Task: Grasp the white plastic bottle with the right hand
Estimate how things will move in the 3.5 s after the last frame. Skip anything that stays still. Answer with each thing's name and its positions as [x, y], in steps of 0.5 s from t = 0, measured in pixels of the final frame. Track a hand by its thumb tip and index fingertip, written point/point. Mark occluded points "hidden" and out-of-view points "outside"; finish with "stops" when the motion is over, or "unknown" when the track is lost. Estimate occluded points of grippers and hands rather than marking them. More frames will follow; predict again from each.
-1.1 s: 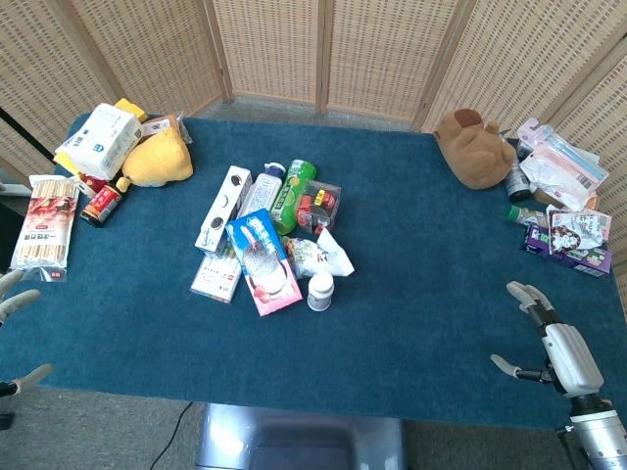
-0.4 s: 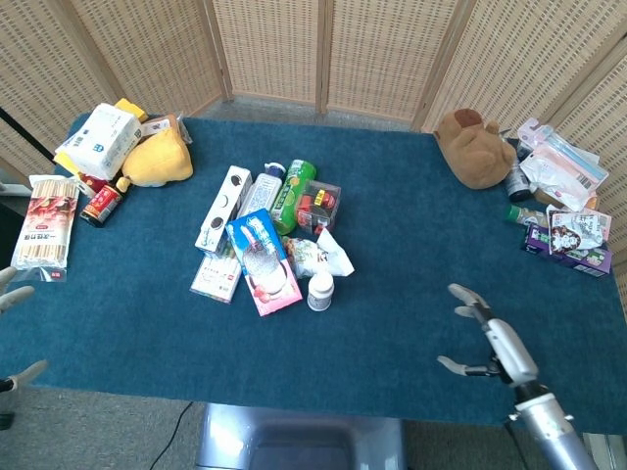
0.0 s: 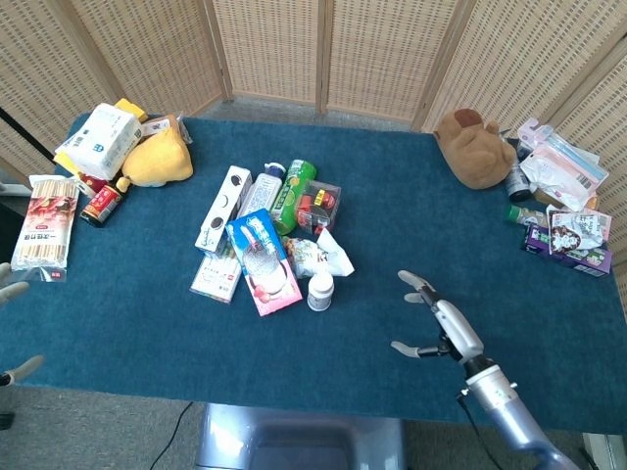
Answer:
white plastic bottle: [320, 292] [320, 292] [320, 292] [320, 292] [320, 292] [324, 305] [325, 299] [312, 274]
left hand: [44, 358]/[28, 285] [37, 351]/[22, 279] [41, 347]/[26, 275] [38, 345]/[23, 274] stops
right hand: [391, 344]/[398, 273] [362, 326]/[367, 258] [332, 323]/[337, 254] [315, 321]/[320, 252] [307, 320]/[312, 252] [304, 311]/[310, 283] [305, 305]/[315, 284] [288, 286]/[296, 262]

